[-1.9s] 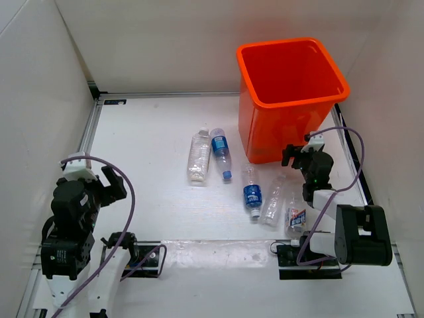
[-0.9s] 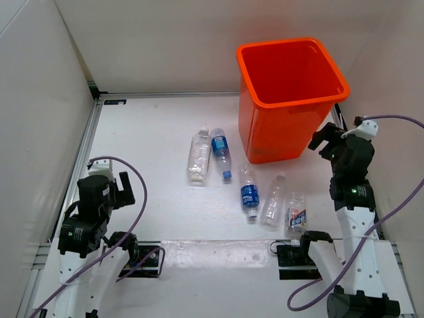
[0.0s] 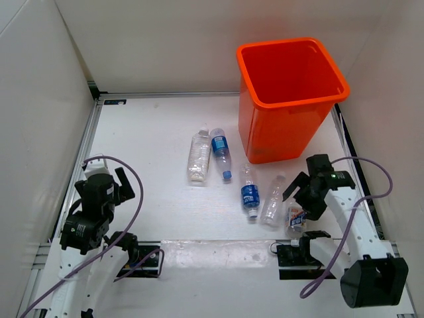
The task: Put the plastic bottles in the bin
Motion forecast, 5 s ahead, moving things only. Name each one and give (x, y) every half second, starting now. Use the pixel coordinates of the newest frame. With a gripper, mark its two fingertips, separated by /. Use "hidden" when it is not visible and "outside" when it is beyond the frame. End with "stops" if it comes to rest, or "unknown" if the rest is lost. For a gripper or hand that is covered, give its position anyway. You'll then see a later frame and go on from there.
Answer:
bottle with orange, white and blue label: (296, 217) (296, 217) (296, 217) (294, 217) (294, 217) (292, 214) (280, 170) (304, 76) (307, 55) (293, 105) (296, 107)
robot's right gripper: (284, 201)/(303, 216) (285, 199)/(305, 214) (290, 201)/(309, 216) (290, 205)/(308, 212) (290, 206)/(305, 213) (287, 201)/(302, 209) (279, 160)/(294, 166) (315, 56)/(326, 68) (320, 41)/(325, 58) (323, 45)/(330, 67) (297, 116)/(315, 128)

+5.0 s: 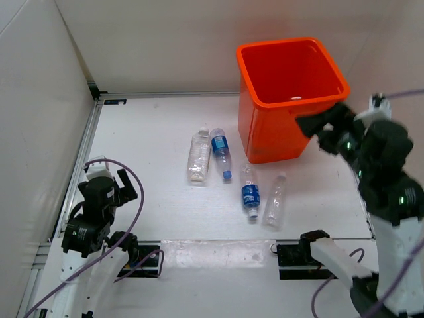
blue-label bottle with white cap: (250, 191) (250, 191) (249, 191) (248, 191) (246, 191) (243, 195) (239, 204) (232, 212) (215, 216) (200, 220) (216, 216)
clear unlabelled bottle: (275, 200) (273, 199) (271, 199) (274, 200) (277, 200) (294, 165) (322, 96) (337, 47) hidden hidden hidden
robot's left gripper: (105, 192)/(131, 183) (106, 191)/(132, 183) (107, 191)/(133, 183) (107, 191)/(133, 183) (107, 191)/(132, 183) (107, 191)/(132, 183) (107, 191)/(132, 183) (105, 191)/(130, 183) (105, 191)/(131, 183) (125, 187)/(149, 181) (164, 202)/(185, 201)
robot's right gripper: (297, 116)/(315, 128) (273, 183)/(291, 195) (270, 189)/(286, 203) (265, 195)/(282, 208) (267, 200)/(279, 208) (268, 178)/(280, 185) (265, 123)/(281, 121) (318, 49)/(330, 61) (313, 52)/(330, 69) (309, 83)/(330, 94) (309, 103)/(330, 114)

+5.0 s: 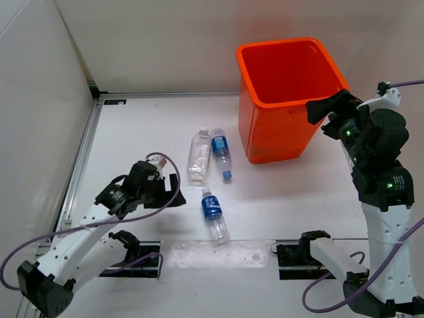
blue-label bottle with white cap: (215, 216) (230, 212) (230, 212) (220, 215) (209, 218) (212, 216) (269, 119) (295, 63) (278, 86) (274, 96) (274, 96)
robot's left gripper: (164, 202)/(185, 201) (190, 200)/(211, 200) (198, 193)/(220, 192) (140, 177)/(164, 169) (108, 192)/(134, 182) (103, 199)/(129, 188) (108, 197)/(133, 187) (109, 195)/(134, 185) (113, 195)/(138, 185) (148, 156)/(170, 149) (184, 142)/(205, 140)
robot's right gripper: (309, 103)/(330, 114) (294, 135)/(316, 141) (256, 201)/(277, 196) (223, 210)/(241, 204) (200, 225)/(217, 215) (207, 226)/(220, 218) (228, 137)/(242, 130) (289, 36)/(299, 45) (298, 41)/(313, 53) (274, 97)/(292, 98) (279, 105)/(304, 105)

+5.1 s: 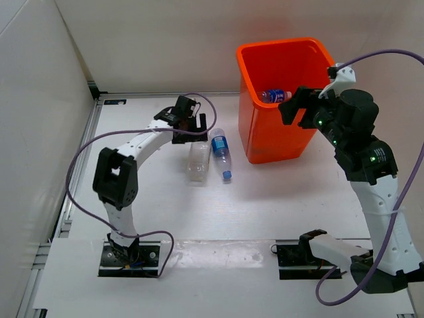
clear square juice bottle: (199, 156) (200, 155) (189, 116) (193, 34) (241, 19) (271, 59) (267, 55) (273, 65) (274, 67) (280, 95) (282, 104)
blue-label bottle with blue cap: (221, 153) (225, 152) (229, 152) stops
robot's left gripper: (185, 143)/(206, 141) (192, 147)/(212, 148) (180, 121)/(199, 119) (169, 27)/(190, 19) (224, 7)/(245, 2) (259, 53)/(278, 50) (253, 49)/(272, 46) (261, 58)/(279, 61) (262, 59)/(278, 65) (262, 55)/(277, 61) (192, 15)/(216, 10)
robot's right gripper: (279, 105)/(305, 105) (289, 111)/(318, 107) (288, 113)/(318, 109) (318, 112)/(348, 119) (330, 118)/(358, 130) (330, 122)/(358, 135) (327, 122)/(354, 134) (325, 123)/(352, 134) (321, 124)/(349, 134) stops

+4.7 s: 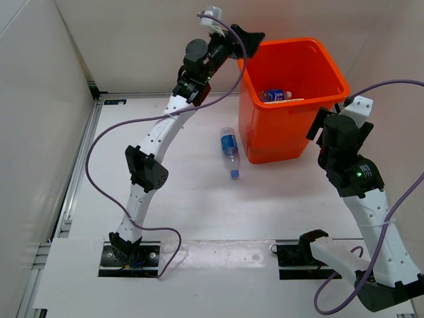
blue-label bottle with blue cap: (230, 152) (230, 152) (231, 152) (231, 152) (229, 151) (210, 117) (185, 27) (231, 56) (262, 76) (267, 84) (276, 94)
robot's left gripper: (242, 32)/(262, 33) (171, 46)/(193, 35) (205, 137)/(222, 126) (217, 144)/(233, 133) (224, 147)/(236, 139) (198, 121)/(208, 113) (161, 2)/outside (235, 24)/(247, 21) (251, 43)/(269, 43) (217, 49)/(236, 48) (146, 92)/(172, 92)
robot's right gripper: (321, 125)/(349, 135) (319, 126)/(347, 136) (318, 129)/(346, 138) (317, 133)/(345, 142) (317, 134)/(344, 142) (318, 134)/(345, 143) (317, 134)/(344, 143) (316, 134)/(343, 143) (317, 134)/(344, 143) (315, 133)/(342, 141) (296, 146)/(317, 158)

